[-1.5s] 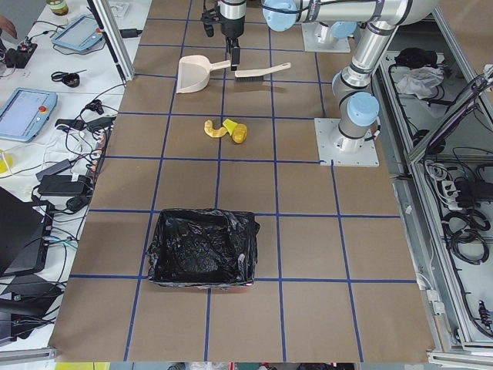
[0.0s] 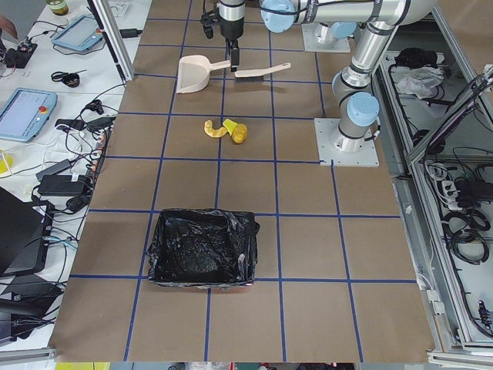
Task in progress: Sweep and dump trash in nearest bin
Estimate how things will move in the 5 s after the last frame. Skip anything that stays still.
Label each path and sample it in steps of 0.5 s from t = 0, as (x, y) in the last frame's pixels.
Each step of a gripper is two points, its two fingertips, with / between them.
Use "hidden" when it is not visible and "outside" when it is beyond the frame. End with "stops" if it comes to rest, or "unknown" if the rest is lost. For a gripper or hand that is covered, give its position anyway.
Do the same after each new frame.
robot's left gripper: (233, 71)/(229, 55) (233, 72)/(229, 55) (239, 73)/(235, 57) (228, 84)/(224, 68) (215, 84)/(212, 69) (206, 74)/(205, 58) (210, 66)/(210, 51) (213, 65)/(213, 51) (217, 68)/(218, 55) (223, 70)/(224, 59) (225, 70)/(225, 62)
robot's right gripper: outside outside outside outside outside (271, 16)/(268, 4) (283, 48)/(278, 37) (283, 63)/(279, 52) (283, 69)/(279, 59) (285, 72)/(280, 62) (285, 72)/(281, 65)

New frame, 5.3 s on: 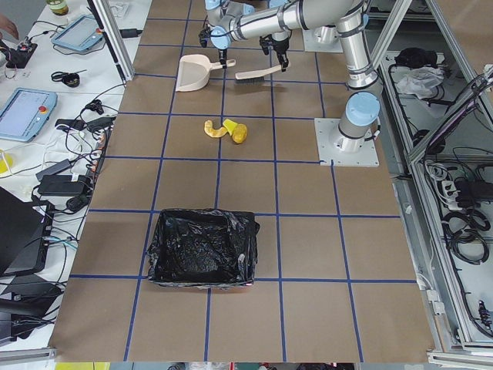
beige dustpan: (196, 72) (182, 73) (169, 74) (178, 97) (193, 126) (208, 154) (220, 163) (220, 163) stops
beige hand brush with black bristles: (257, 74) (257, 71) (257, 68) (256, 68) (255, 69) (253, 70) (251, 76) (248, 89) (246, 103) hidden hidden
robot's left gripper: (225, 68)/(225, 63) (220, 63)/(220, 59) (201, 71)/(204, 66) (195, 109)/(200, 103) (204, 160)/(211, 155) (210, 183)/(219, 181) (209, 189)/(218, 189) (209, 193)/(217, 193) (207, 190)/(215, 190) stops
robot's right gripper: (284, 70)/(282, 67) (284, 70)/(282, 67) (284, 68)/(283, 64) (285, 69)/(285, 66) (283, 71)/(284, 68) (275, 82)/(278, 79) (270, 89)/(274, 86) (268, 105)/(272, 102) (265, 120)/(269, 117) (263, 130)/(267, 127) (262, 135)/(266, 131)

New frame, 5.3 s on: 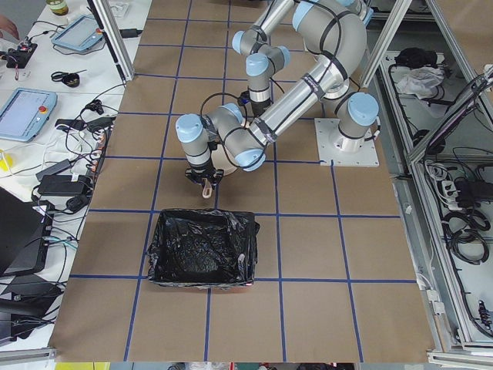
beige dustpan: (216, 161) (216, 161) (216, 161) (216, 161) (216, 160) (216, 161) (213, 161) (209, 161) stops
beige hand brush with black bristles: hidden hidden hidden hidden hidden hidden (234, 109) (222, 106) (214, 106) (215, 115) hidden
orange-yellow potato: hidden hidden (222, 149) (219, 157) (217, 162) (218, 163) (218, 163) hidden hidden hidden hidden
robot's right gripper: (263, 137)/(266, 134) (260, 144)/(263, 141) (258, 148)/(261, 145) (259, 148)/(259, 145) (261, 137)/(261, 133) (262, 128)/(262, 124) (258, 121)/(260, 117) (243, 113)/(246, 109) (237, 120)/(240, 116) (237, 126)/(239, 123) (242, 131)/(243, 127)

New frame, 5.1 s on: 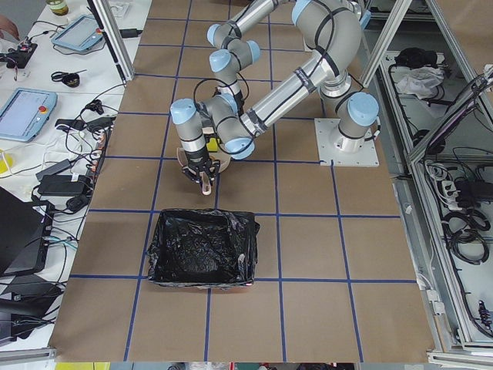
beige dustpan: (205, 160) (205, 160) (203, 159) (199, 157) (196, 154) (195, 170) (198, 200) (199, 230) (197, 263) (194, 267) (192, 271)
beige hand brush with black bristles: hidden hidden hidden hidden (244, 73) (247, 73) (252, 74) stops
curved yellow croissant: hidden hidden hidden hidden (185, 154) (187, 171) (192, 202) (195, 232) (193, 265) (187, 257) (181, 249)
yellow sponge wedge: (212, 144) (218, 153) (218, 154) (214, 151) (210, 147) (210, 165) (214, 199) (217, 233) (216, 265) hidden hidden
orange-yellow potato: hidden hidden hidden hidden hidden hidden hidden (218, 228) (217, 259) (210, 247) (203, 235)
robot's left gripper: (204, 186)/(212, 184) (204, 186)/(212, 184) (204, 186)/(212, 184) (203, 185)/(211, 184) (198, 180)/(207, 178) (199, 188)/(208, 185) (213, 216)/(222, 212) (240, 264)/(249, 256) (241, 295)/(249, 287) (229, 292)/(239, 285) (224, 295)/(235, 289)
robot's right gripper: (245, 133)/(245, 129) (252, 139)/(250, 137) (250, 132)/(249, 128) (253, 111)/(253, 107) (266, 84)/(267, 80) (279, 70)/(279, 67) (280, 75)/(280, 71) stops

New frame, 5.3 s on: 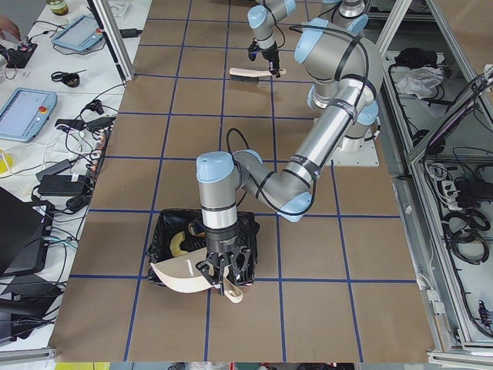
beige dustpan: (190, 273) (172, 231) (153, 188) (141, 148) (151, 115) (161, 82) (175, 70) (189, 65) (193, 67) (196, 69) (198, 70)
robot's left gripper: (223, 295)/(233, 289) (208, 277)/(220, 273) (185, 219)/(195, 215) (174, 166)/(181, 161) (182, 108)/(185, 103) (195, 82)/(198, 78) (210, 68)/(211, 63) (220, 64)/(221, 59) (225, 64)/(225, 60) (227, 68)/(228, 63) (227, 69)/(229, 65)
robot's right gripper: (279, 76)/(279, 73) (277, 78)/(278, 69) (271, 74)/(273, 61) (273, 44)/(275, 31) (274, 20)/(274, 8) outside outside outside outside stops

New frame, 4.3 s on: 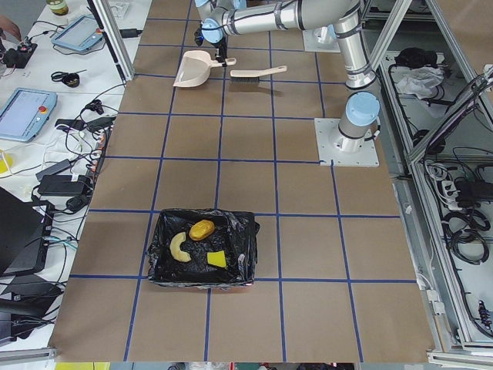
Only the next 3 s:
robot's left gripper: (226, 66)/(226, 62) (227, 69)/(228, 65) (228, 68)/(229, 64) (228, 68)/(230, 59) (221, 67)/(222, 53) (201, 79)/(200, 62) (210, 79)/(208, 62)

